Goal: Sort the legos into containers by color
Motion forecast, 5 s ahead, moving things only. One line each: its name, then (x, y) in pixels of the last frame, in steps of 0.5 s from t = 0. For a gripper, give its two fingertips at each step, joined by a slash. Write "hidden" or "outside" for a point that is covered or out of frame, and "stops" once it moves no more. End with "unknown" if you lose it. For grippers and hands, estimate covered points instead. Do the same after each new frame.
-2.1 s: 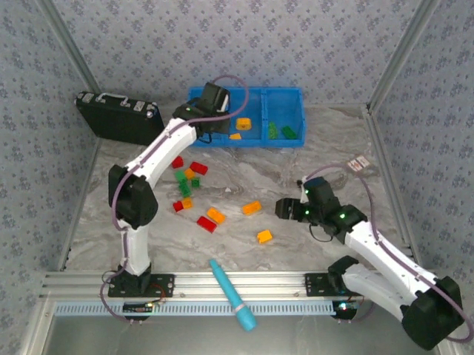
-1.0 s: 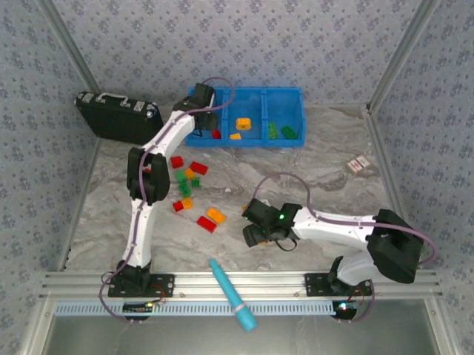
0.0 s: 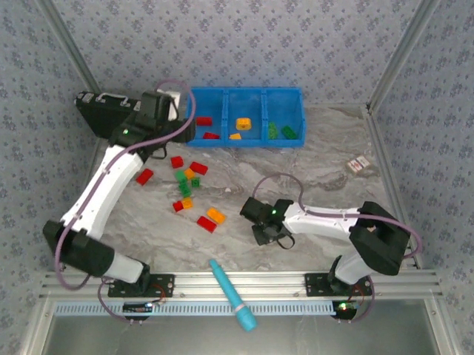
robot's left gripper: (169, 124)/(190, 126) (137, 164)/(166, 168) (147, 181)/(174, 187) (154, 192)/(179, 195) (162, 212)/(185, 206) (172, 211)/(194, 205) (187, 202)/(208, 197) (190, 201)/(211, 197) (189, 202)/(210, 197) (187, 202)/(208, 198) (179, 208)/(200, 204)
robot's right gripper: (262, 236)/(272, 232) (257, 147)/(268, 144) (242, 110)/(252, 107) (237, 127)/(247, 125) (236, 133)/(249, 129) (243, 142)/(262, 137) (245, 198)/(269, 191) (246, 213)/(269, 204) (246, 212)/(264, 205) (252, 201)/(266, 196) (241, 136)/(256, 133)

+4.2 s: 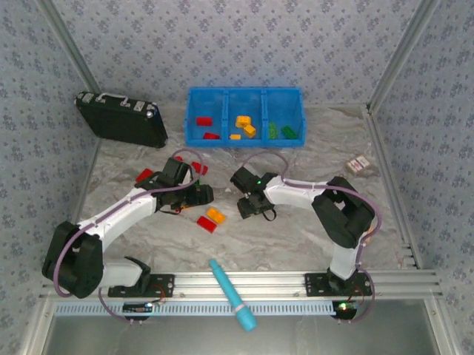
robot's left gripper: (188, 201)/(210, 197) (183, 199)/(205, 195) (177, 220)/(197, 212) (182, 234)/(201, 222) (189, 238)/(208, 225) (190, 235)/(208, 223) (195, 229)/(211, 218) (189, 233)/(202, 225) (177, 234)/(193, 223) (191, 225)/(208, 212) (196, 227)/(213, 214)
robot's right gripper: (247, 211)/(262, 205) (252, 167)/(267, 164) (236, 134)/(250, 131) (236, 132)/(255, 129) (233, 125)/(252, 121) (241, 132)/(259, 128) (248, 143)/(265, 139) (251, 141)/(269, 137) (252, 141)/(269, 137) (253, 139)/(271, 135) (258, 142)/(276, 138)

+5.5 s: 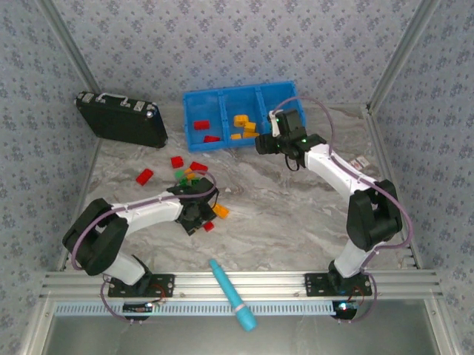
long red lego brick: (207, 223) (208, 187) (210, 151) (216, 130) stops
long red lego brick: (144, 176) hidden hidden (144, 176) (144, 176) (144, 176) (144, 176) (144, 176) (145, 176) (146, 177) (154, 181)
robot's left gripper: (197, 228)/(209, 219) (201, 222)/(207, 218) (207, 149)/(212, 144) (211, 129)/(218, 124) (187, 114)/(201, 106) (130, 153)/(153, 149) (131, 159)/(154, 163) (130, 167)/(151, 173) (132, 174)/(150, 179) (141, 176)/(151, 179) (153, 180)/(158, 182)
robot's right gripper: (261, 142)/(279, 138) (267, 141)/(286, 138) (277, 155)/(297, 152) (287, 167)/(308, 166) (283, 172)/(303, 171) (270, 170)/(288, 169) (262, 170)/(281, 167) (260, 166)/(280, 162) (258, 162)/(278, 158) (266, 167)/(286, 163) (273, 166)/(294, 163)

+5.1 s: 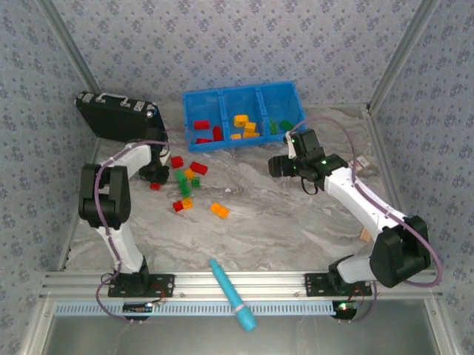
long red lego brick: (156, 181) hidden hidden (202, 125) stops
robot's left gripper: (155, 181)/(160, 182) (168, 131)/(174, 132) (197, 118)/(203, 118) (199, 115)/(214, 116) (137, 105)/(160, 104) (105, 158)/(135, 156) (109, 162)/(140, 161) (113, 161)/(144, 161) stops
robot's right gripper: (274, 165)/(295, 162) (274, 171)/(295, 168) (273, 180)/(294, 177) (257, 176)/(278, 171) (216, 163)/(235, 155) (172, 168)/(190, 160) (170, 168)/(188, 160) (167, 163)/(186, 156) (170, 160)/(187, 156) (174, 160)/(187, 156) (184, 161)/(193, 158)

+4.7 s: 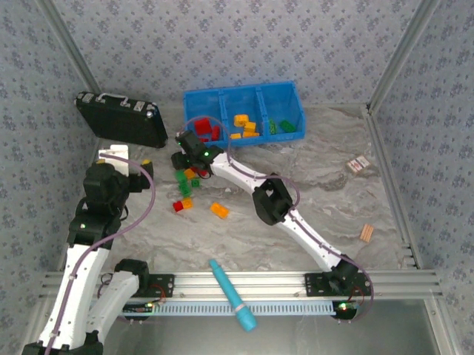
robot's left gripper: (112, 161)/(144, 161) (112, 161)/(144, 161) (130, 166)/(157, 165) (156, 207)/(173, 194) (159, 230)/(168, 209) (161, 225)/(166, 204) (173, 208)/(178, 189) (174, 197)/(186, 180) (170, 208)/(186, 200) (166, 213)/(182, 205) (167, 212)/(183, 204)
robot's right gripper: (178, 160)/(189, 157) (188, 161)/(197, 158) (197, 125)/(206, 122) (207, 124)/(217, 121) (202, 124)/(217, 120) (201, 131)/(216, 124) (211, 130)/(226, 121) (223, 137)/(239, 128) (234, 137)/(251, 128) (234, 142)/(251, 133) (236, 145)/(254, 136)

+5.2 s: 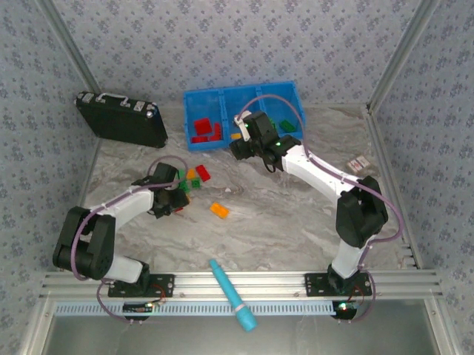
small orange lego brick: (184, 200) (181, 200) (182, 203) (190, 197) (197, 191) (199, 174) (199, 161) (198, 161) (198, 161) (200, 160) hidden
robot's left gripper: (166, 210)/(182, 203) (163, 211)/(178, 203) (166, 214)/(180, 206) (170, 209)/(185, 201) (179, 200)/(194, 194) (180, 177)/(195, 178) (179, 160)/(195, 165) (178, 160)/(194, 165) (176, 159)/(193, 164) (177, 160)/(195, 165) (165, 162)/(186, 166)
robot's right gripper: (236, 145)/(254, 136) (237, 146)/(255, 136) (236, 146)/(254, 136) (236, 148)/(254, 138) (234, 159)/(250, 149) (234, 150)/(250, 151) (214, 142)/(224, 151) (194, 150)/(204, 158) (194, 157)/(201, 161) (196, 156)/(200, 159) (233, 137)/(237, 139)

